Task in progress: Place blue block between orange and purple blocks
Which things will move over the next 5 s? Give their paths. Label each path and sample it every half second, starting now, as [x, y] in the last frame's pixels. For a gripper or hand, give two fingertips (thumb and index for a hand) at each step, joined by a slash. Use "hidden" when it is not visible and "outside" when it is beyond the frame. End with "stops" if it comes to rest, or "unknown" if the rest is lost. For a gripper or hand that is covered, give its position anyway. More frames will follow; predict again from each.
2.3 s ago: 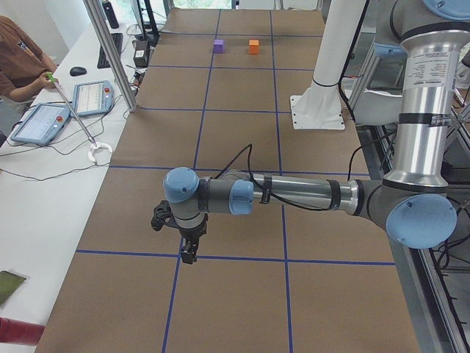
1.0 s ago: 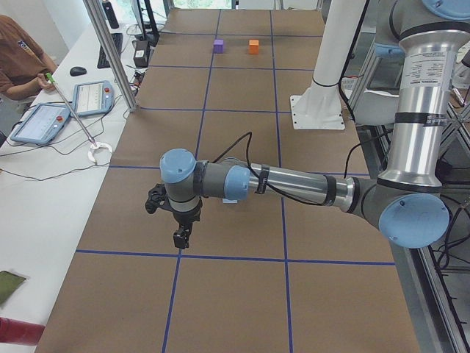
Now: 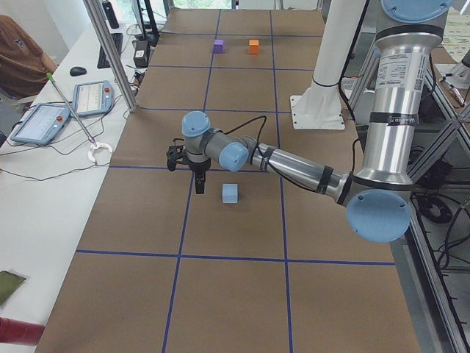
light blue block: [230, 193] [230, 193] [230, 193] [230, 194] [230, 195] [229, 174] [227, 137] [225, 104] [228, 97] [228, 99] [228, 104]
robot's left gripper: [200, 193]/[201, 173] [215, 194]/[216, 176] [224, 196]/[226, 179] [229, 201]/[231, 185] [230, 203]/[231, 190] [232, 191]/[233, 181] [225, 148]/[225, 139] [226, 103]/[226, 96] [228, 97]/[229, 90] [229, 105]/[230, 99] [228, 109]/[229, 103]

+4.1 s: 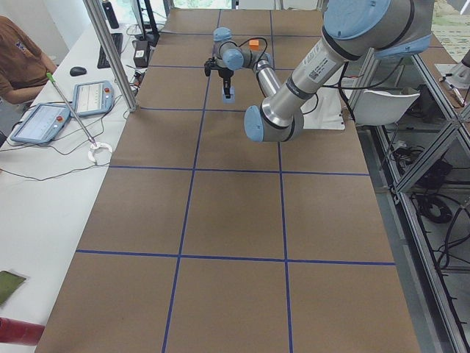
light blue block: [228, 95] [228, 100] [228, 105] [228, 106] [228, 106] [228, 106] hidden hidden hidden hidden hidden
robot's left gripper: [228, 99]/[229, 93] [229, 107]/[230, 101] [228, 109]/[229, 103] [227, 105]/[228, 95] [225, 93]/[226, 82] [221, 113]/[224, 101] [213, 141]/[218, 128] [205, 164]/[213, 150] [203, 169]/[211, 154] stops
robot's right gripper: [237, 7]/[235, 2] [237, 7]/[235, 1] [236, 7]/[235, 2] [234, 5]/[233, 1] [222, 7]/[222, 3] [213, 29]/[215, 25] [224, 66]/[225, 58] [230, 93]/[231, 84] [230, 104]/[230, 93] [228, 109]/[228, 99] [228, 111]/[228, 101]

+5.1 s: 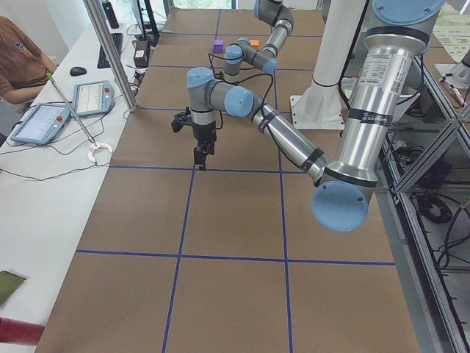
light blue block: hidden hidden hidden [220, 34] [226, 33] [230, 37] [233, 43] [235, 46] stops
robot's left gripper: [203, 170]/[211, 156] [199, 171]/[207, 156] [194, 189]/[201, 170] [184, 225]/[193, 203] [185, 233]/[195, 211] [191, 240]/[201, 218] stops
robot's right gripper: [228, 110]/[228, 102] [225, 92]/[225, 86] [222, 60]/[222, 54] [222, 39]/[221, 34] [227, 37]/[226, 33] [230, 41]/[230, 37] [235, 48]/[234, 44] [236, 50]/[236, 46] [237, 50]/[237, 46] [236, 50]/[236, 43] [230, 38]/[230, 32]

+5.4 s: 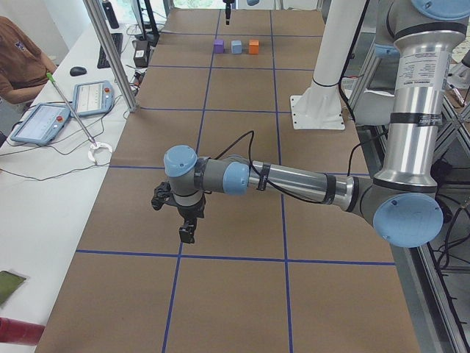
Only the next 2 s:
hand on the right: outside outside outside [32, 53]/[28, 57] [14, 28]/[9, 28]
robot's left gripper: [192, 242]/[201, 219] [190, 255]/[199, 231] [186, 268]/[198, 241] [192, 269]/[203, 242] [192, 269]/[203, 242]
robot's right gripper: [228, 26]/[228, 20] [228, 11]/[227, 6] [233, 7]/[232, 3] [236, 7]/[235, 3] [237, 8]/[236, 3]

